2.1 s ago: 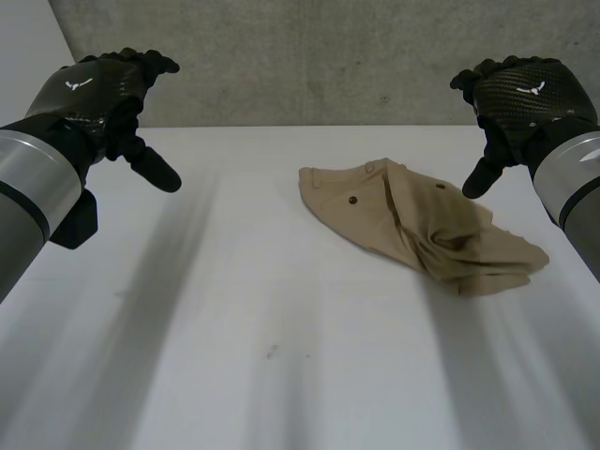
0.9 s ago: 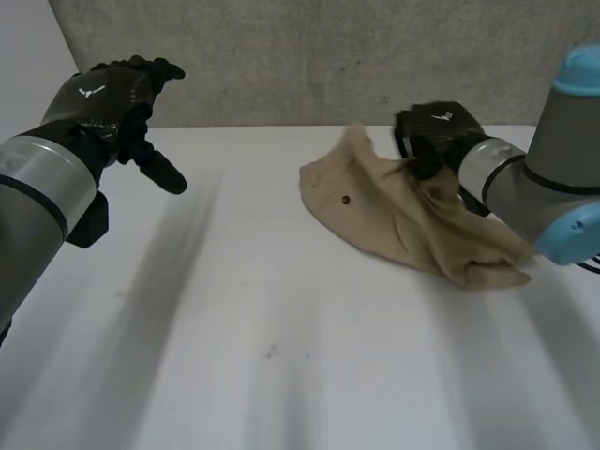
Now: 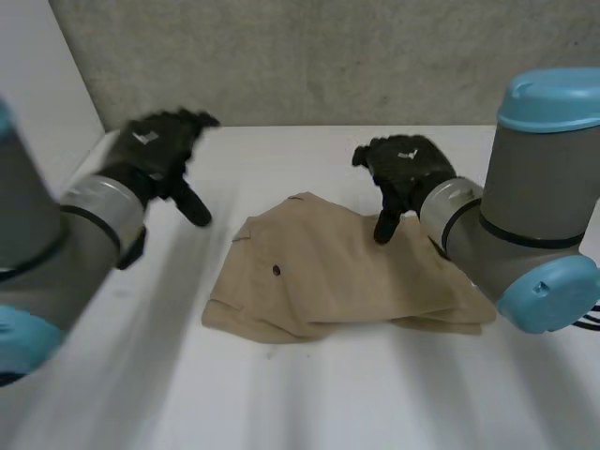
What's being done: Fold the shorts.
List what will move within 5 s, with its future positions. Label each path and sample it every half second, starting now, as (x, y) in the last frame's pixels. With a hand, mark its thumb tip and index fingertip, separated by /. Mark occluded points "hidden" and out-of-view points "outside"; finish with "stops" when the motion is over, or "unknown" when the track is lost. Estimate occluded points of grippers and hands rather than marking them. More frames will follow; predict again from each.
khaki shorts: (337, 276) (291, 218) (173, 75) (277, 259) (297, 295) (296, 295) (296, 295) (305, 213) (314, 157) (314, 220) (318, 295)
left robot hand: (205, 220)/(216, 123) (259, 252)/(281, 194) outside (441, 173)/(474, 114) (335, 229)/(363, 165) (203, 298)/(223, 228) (154, 308)/(170, 262) (153, 154)/(163, 135) (151, 84)/(161, 68) (160, 266)/(177, 232) (175, 329)/(199, 289)
right robot hand: (381, 238)/(356, 161) (412, 258)/(393, 184) (454, 240)/(440, 162) (492, 223)/(480, 145) (455, 236)/(441, 176) (400, 256)/(383, 218) (391, 264)/(374, 237) (420, 136)/(409, 120) (442, 76)/(431, 65) (444, 246)/(425, 227) (462, 317)/(431, 292)

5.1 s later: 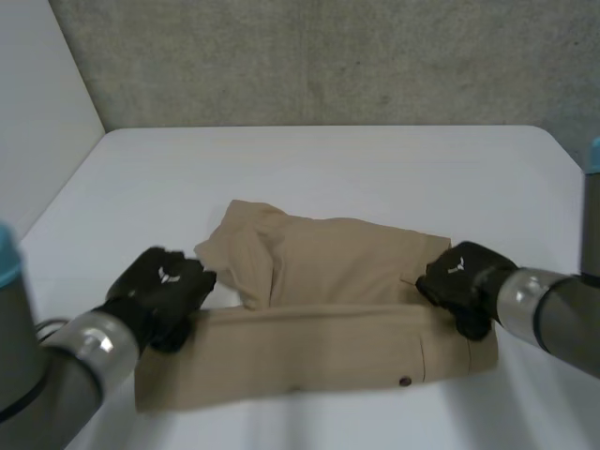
khaki shorts: (319, 310) (317, 33) (320, 165) (323, 298) (340, 278) (353, 237) (352, 231) (349, 236) (349, 238) (351, 245) (354, 253)
left robot hand: (178, 336)/(204, 295) outside outside (187, 427)/(208, 398) (237, 277)/(252, 252) (278, 161)/(289, 141) (273, 145)/(292, 94) (247, 182)/(274, 87) (229, 289)/(252, 200) (244, 263)/(268, 171) (260, 237)/(284, 141)
right robot hand: (466, 326)/(433, 300) outside outside (511, 386)/(461, 349) (496, 299)/(467, 270) (477, 223)/(464, 201) (472, 195)/(463, 149) (475, 218)/(465, 144) (448, 290)/(434, 236) (427, 263)/(408, 199) (406, 235)/(382, 161)

